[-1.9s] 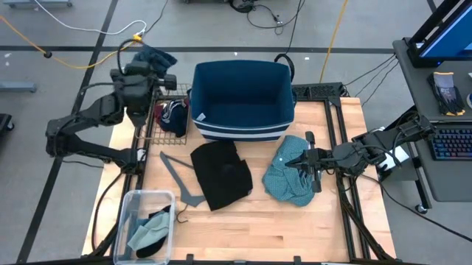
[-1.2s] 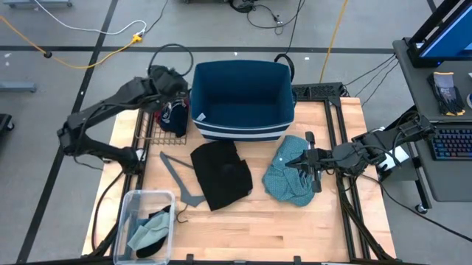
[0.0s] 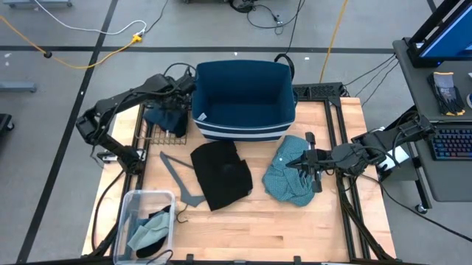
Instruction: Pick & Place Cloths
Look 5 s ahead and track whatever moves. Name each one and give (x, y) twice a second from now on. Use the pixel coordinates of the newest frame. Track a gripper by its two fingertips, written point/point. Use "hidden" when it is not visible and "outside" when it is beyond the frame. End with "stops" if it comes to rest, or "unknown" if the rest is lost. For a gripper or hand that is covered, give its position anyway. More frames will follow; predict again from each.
teal checked shirt: (291, 172) (291, 172) (291, 172) (291, 172) (291, 172) (291, 172) (290, 172) (288, 175) (287, 184) (287, 192) (279, 177)
robot's left gripper: (167, 107)/(171, 107) (157, 102)/(168, 102) (171, 89)/(181, 90) (188, 90)/(194, 95) (190, 94)/(197, 101) stops
robot's right gripper: (286, 165)/(286, 165) (287, 165)/(287, 165) (294, 169)/(294, 169) (298, 178)/(296, 173) (301, 180)/(295, 167) (302, 175)/(294, 163) (295, 175)/(289, 163) (300, 177)/(297, 169) (300, 177)/(299, 176) (293, 189)/(292, 188) (290, 190)/(289, 189)

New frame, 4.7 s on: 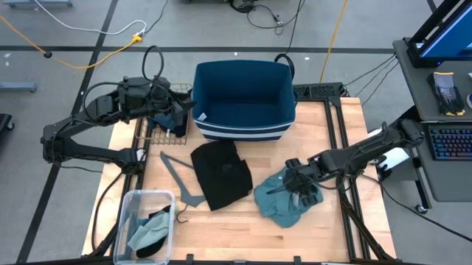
teal checked shirt: (287, 196) (274, 165) (262, 134) (250, 106) (245, 91) (241, 82) (242, 92) (244, 102) (245, 110) stops
robot's left gripper: (190, 94)/(197, 100) (190, 94)/(197, 100) (190, 94)/(197, 101) (191, 95)/(197, 101) (190, 95)/(196, 103) (189, 108)/(193, 117) (184, 118)/(187, 127) (184, 119)/(187, 129) (185, 120)/(187, 130) (195, 125)/(198, 135) (209, 142)/(212, 154)
robot's right gripper: (290, 191)/(290, 190) (287, 189)/(286, 188) (279, 163)/(279, 161) (272, 88)/(272, 86) (257, 68)/(257, 67) (253, 70)/(254, 69) (245, 81)/(246, 79) (247, 99)/(247, 98) (248, 101)/(250, 95) (248, 91)/(251, 82) (279, 85)/(279, 83)

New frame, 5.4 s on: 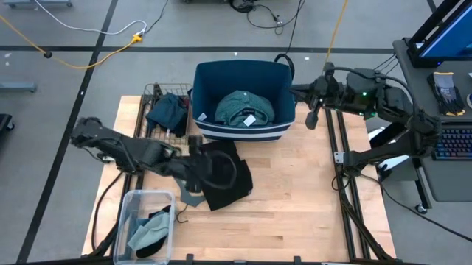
black garment: (221, 174) (221, 174) (221, 174) (221, 174) (221, 174) (221, 174) (222, 183) (235, 172) (237, 138) (220, 65) (234, 71)
gray clothes hanger: (199, 185) (199, 185) (199, 185) (199, 185) (199, 185) (199, 185) (199, 194) stops
robot's left gripper: (212, 155)/(212, 168) (219, 172)/(212, 182) (230, 181)/(222, 189) (228, 177)/(220, 184) (223, 180)/(215, 185) (218, 185)/(218, 185) (222, 187)/(222, 187) (231, 169)/(231, 169) (224, 117)/(224, 117) (219, 46)/(219, 46) (244, 52)/(244, 52)
robot's right gripper: (290, 91)/(290, 91) (293, 94)/(293, 94) (307, 105)/(307, 105) (302, 120)/(302, 120) (301, 121)/(301, 121) (298, 120)/(298, 120) stops

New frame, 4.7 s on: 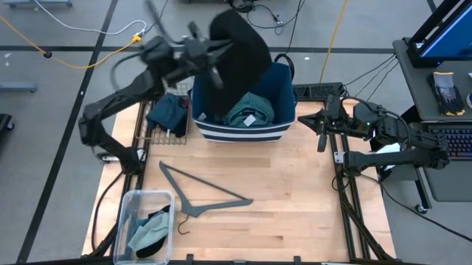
black garment: (235, 62) (233, 77) (233, 93) (235, 104) stops
robot's left gripper: (233, 40)/(233, 40) (241, 52)/(241, 52) (238, 75)/(238, 76) (238, 81)/(238, 84) (235, 84)/(236, 92) (241, 99)/(244, 111) (245, 77)/(248, 89) (237, 93)/(241, 103) (234, 80)/(239, 92) (214, 103)/(216, 116) (218, 142)/(217, 156)
robot's right gripper: (298, 118)/(298, 118) (298, 118)/(298, 118) (298, 116)/(298, 116) (298, 116)/(298, 116) (298, 116)/(298, 116) (298, 114)/(298, 114) (298, 114)/(298, 114) (298, 114)/(298, 114) (304, 115)/(304, 115) (317, 123)/(317, 123) (304, 135)/(304, 135)

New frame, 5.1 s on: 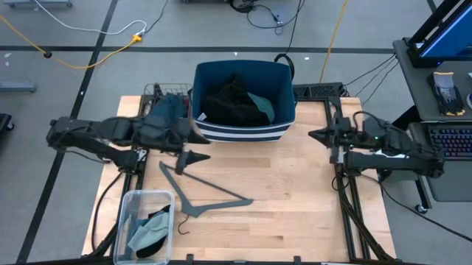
robot's left gripper: (212, 142)/(212, 156) (180, 143)/(178, 156) (177, 146)/(176, 159) (178, 146)/(178, 158) stops
robot's right gripper: (306, 134)/(306, 134) (319, 134)/(319, 134) (306, 140)/(306, 140) (302, 141)/(302, 141) (297, 152)/(297, 152) stops

